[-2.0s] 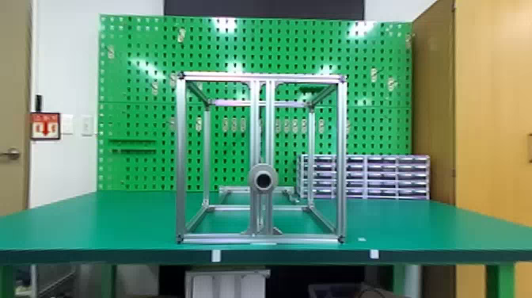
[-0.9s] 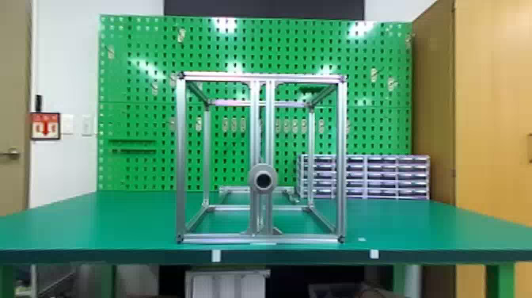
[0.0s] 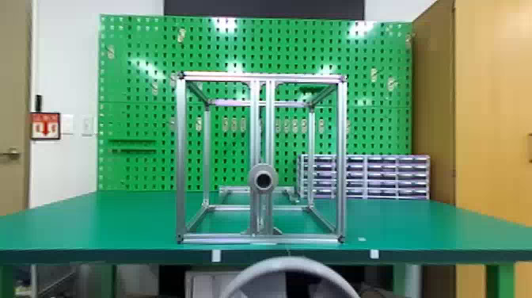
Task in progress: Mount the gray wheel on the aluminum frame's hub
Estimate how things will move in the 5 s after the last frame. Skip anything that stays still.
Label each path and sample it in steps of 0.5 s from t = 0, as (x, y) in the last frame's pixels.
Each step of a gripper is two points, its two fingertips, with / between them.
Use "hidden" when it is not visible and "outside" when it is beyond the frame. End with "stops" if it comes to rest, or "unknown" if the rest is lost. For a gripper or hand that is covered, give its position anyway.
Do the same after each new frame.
gray five-spoke wheel: (288, 296) (277, 278) (266, 233) (266, 214) (269, 201) (272, 199) (271, 201) (269, 202) (265, 204) (260, 205) (258, 206)
robot's left gripper: outside outside outside outside outside outside outside (178, 282)/(220, 273) (183, 255)/(219, 240) (182, 241)/(214, 224) (185, 226)/(213, 210)
robot's right gripper: outside (342, 271)/(348, 272) (330, 235)/(336, 236) (331, 213)/(337, 214) (329, 209)/(334, 211) (334, 209)/(339, 211) (331, 211)/(336, 212) (329, 211)/(334, 213) (325, 212)/(330, 214) (321, 213)/(327, 214) (317, 213)/(323, 215)

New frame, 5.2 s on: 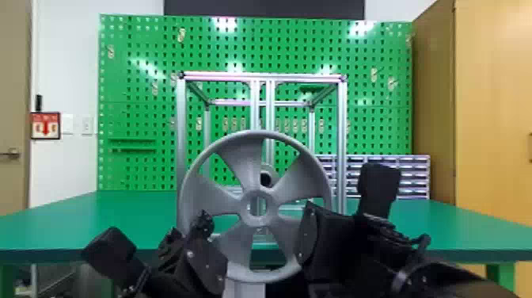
gray five-spoke wheel: (257, 206) (257, 203) (257, 203) (257, 203) (259, 198) (259, 191) (260, 187) (261, 184) stops
robot's left gripper: (185, 223)/(210, 209) (189, 228)/(210, 216) (194, 222)/(206, 216) (194, 221)/(204, 215) (195, 218)/(205, 212) (197, 206)/(207, 200) (198, 197)/(208, 192) (198, 194)/(208, 189) (198, 192)/(209, 188) (198, 191)/(208, 186) (198, 187)/(209, 183)
robot's right gripper: (318, 213)/(323, 214) (319, 211)/(324, 212) (318, 211)/(324, 212) (319, 210)/(324, 212) (320, 208)/(325, 209) (318, 203)/(323, 204) (319, 197)/(324, 198) (319, 193)/(324, 194) stops

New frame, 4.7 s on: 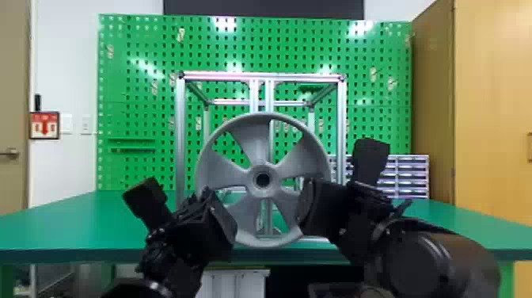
robot's left gripper: (198, 190)/(208, 186) (197, 187)/(207, 183) (196, 187)/(206, 183) (196, 188)/(206, 184) (195, 189)/(208, 184) (189, 192)/(214, 182) (184, 196)/(220, 183) (183, 196)/(221, 182) (181, 198)/(221, 184) (172, 210)/(214, 199) (167, 234)/(210, 225)
robot's right gripper: (322, 190)/(326, 192) (320, 192)/(325, 193) (320, 191)/(325, 192) (320, 191)/(325, 193) (318, 191)/(328, 194) (311, 190)/(337, 197) (306, 189)/(345, 199) (306, 188)/(347, 200) (304, 188)/(346, 200) (307, 207)/(351, 221) (323, 238)/(369, 253)

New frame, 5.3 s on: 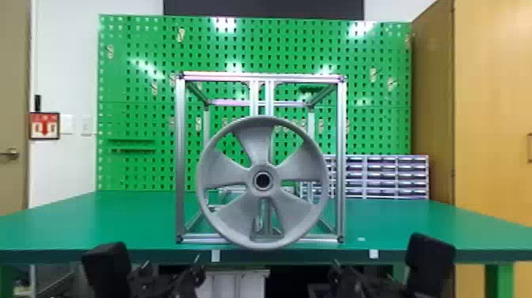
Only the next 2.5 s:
robot's left gripper: (161, 257)/(206, 253) (145, 294)/(191, 296) outside outside outside outside
robot's right gripper: (329, 261)/(376, 274) outside outside outside outside outside

